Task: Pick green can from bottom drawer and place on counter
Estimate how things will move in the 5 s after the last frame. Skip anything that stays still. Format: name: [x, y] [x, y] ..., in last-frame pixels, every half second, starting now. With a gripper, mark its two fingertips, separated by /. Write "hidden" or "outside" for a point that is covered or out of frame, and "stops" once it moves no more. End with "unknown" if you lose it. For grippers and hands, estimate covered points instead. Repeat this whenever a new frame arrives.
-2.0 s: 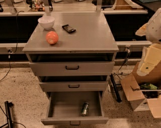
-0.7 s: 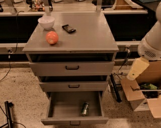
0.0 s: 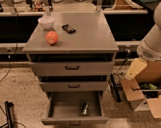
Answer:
robot gripper with yellow fingers: [128, 78]/[147, 57] [118, 80]/[137, 63] [112, 83]/[130, 69] [106, 85]/[124, 74] [96, 87]/[116, 77] [91, 87]/[115, 81] [87, 84]/[112, 81] [85, 85]/[110, 82] [83, 89]/[106, 88] [82, 91]/[104, 94] [81, 89]/[103, 93]

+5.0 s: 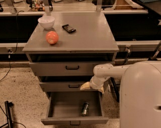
robot gripper with yellow fingers: [81, 89]/[103, 93] [77, 91]/[98, 96] [76, 92]/[96, 100] [77, 94]/[95, 103] [77, 97]/[94, 107] [77, 100]/[92, 109] [77, 101]/[90, 110] [79, 103]/[87, 109] [80, 104]/[87, 108] [80, 104]/[86, 108] [79, 105]/[84, 107]

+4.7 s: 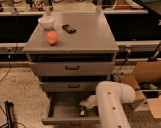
green can: [83, 110] [83, 112] [83, 112] [84, 109] [88, 104] [93, 101] [98, 98] [101, 93] [101, 93] [105, 82] [108, 66]
gray drawer with black handle: [75, 107] [75, 110] stops
robot gripper with yellow fingers: [80, 104]/[86, 108] [79, 106]/[83, 106] [79, 106]/[82, 104] [80, 103]/[83, 101] [85, 97]/[87, 96] [89, 94]/[91, 93] [94, 92]/[96, 90] [97, 88]/[99, 85] [97, 87]/[99, 84] [100, 77]/[102, 73] [102, 63]/[104, 58]

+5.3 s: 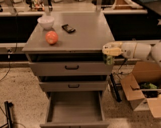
green can: [109, 55] [111, 49] [112, 41] [111, 32] [109, 26] [105, 22] [103, 23] [103, 28] [104, 31] [105, 33] [105, 33]
robot gripper with yellow fingers: [103, 51]/[105, 46] [104, 45]/[106, 39] [105, 37]/[107, 30] [104, 28]/[106, 20] [103, 22]/[105, 15] [101, 17]/[103, 10] [98, 17]/[101, 12] [99, 22]/[103, 17] [100, 24]/[105, 20] [102, 26]/[106, 20] [102, 26]/[109, 19]

